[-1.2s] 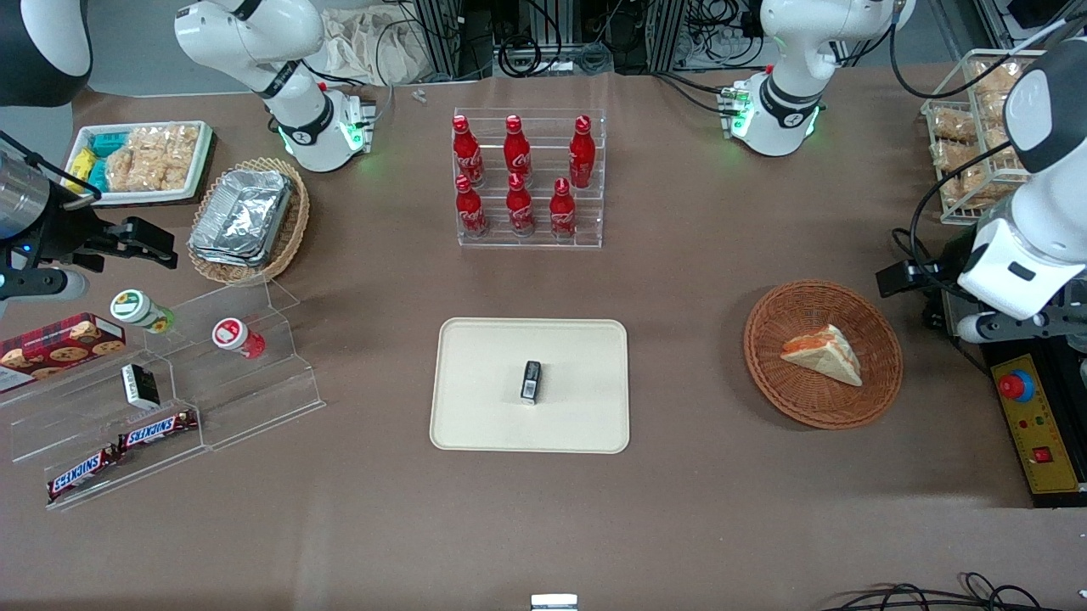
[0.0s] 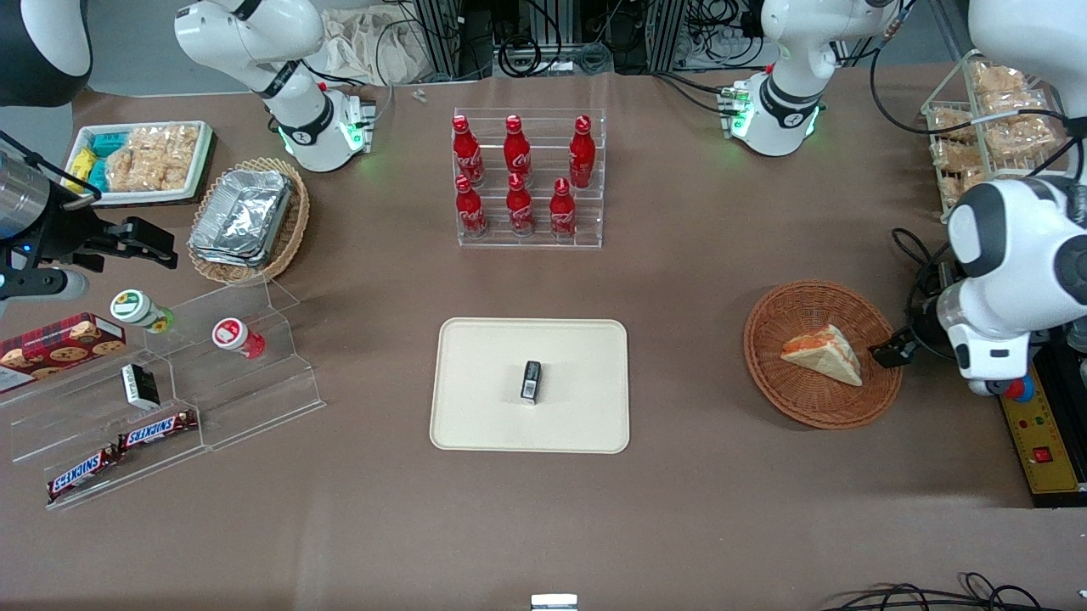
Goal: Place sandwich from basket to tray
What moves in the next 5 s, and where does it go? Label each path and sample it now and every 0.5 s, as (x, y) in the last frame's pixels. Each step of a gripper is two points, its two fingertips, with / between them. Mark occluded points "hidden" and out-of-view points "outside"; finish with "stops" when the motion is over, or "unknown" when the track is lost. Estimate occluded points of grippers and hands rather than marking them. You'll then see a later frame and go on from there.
triangular wrapped sandwich: (825, 353) (825, 353) (825, 353) (832, 353) (840, 353) (847, 353) (870, 341) (786, 352) (638, 388) (609, 397) hidden
gripper: (882, 360)/(912, 324) (859, 359)/(884, 320) (842, 365)/(863, 327) (829, 365)/(847, 327) (820, 361)/(829, 342) (838, 356)/(846, 342) (908, 328)/(918, 320) (776, 326)/(789, 323) (634, 366)/(645, 366) (606, 383)/(616, 384) (598, 384)/(616, 388)

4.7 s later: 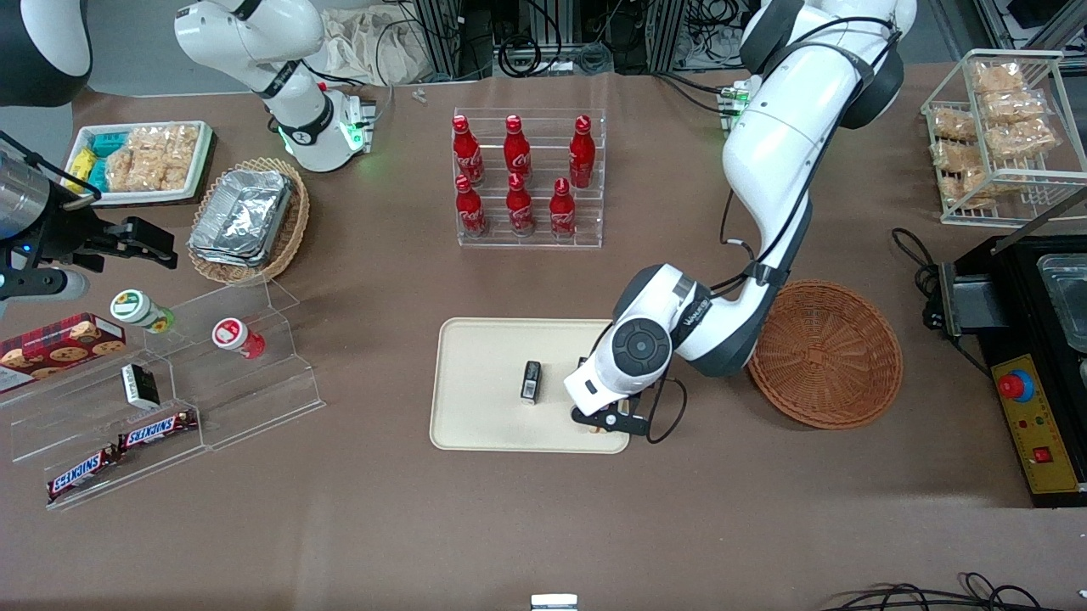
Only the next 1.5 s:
gripper: (603, 383)/(613, 385) (593, 388)/(621, 393) (628, 408)/(684, 412) (804, 381)/(865, 370)

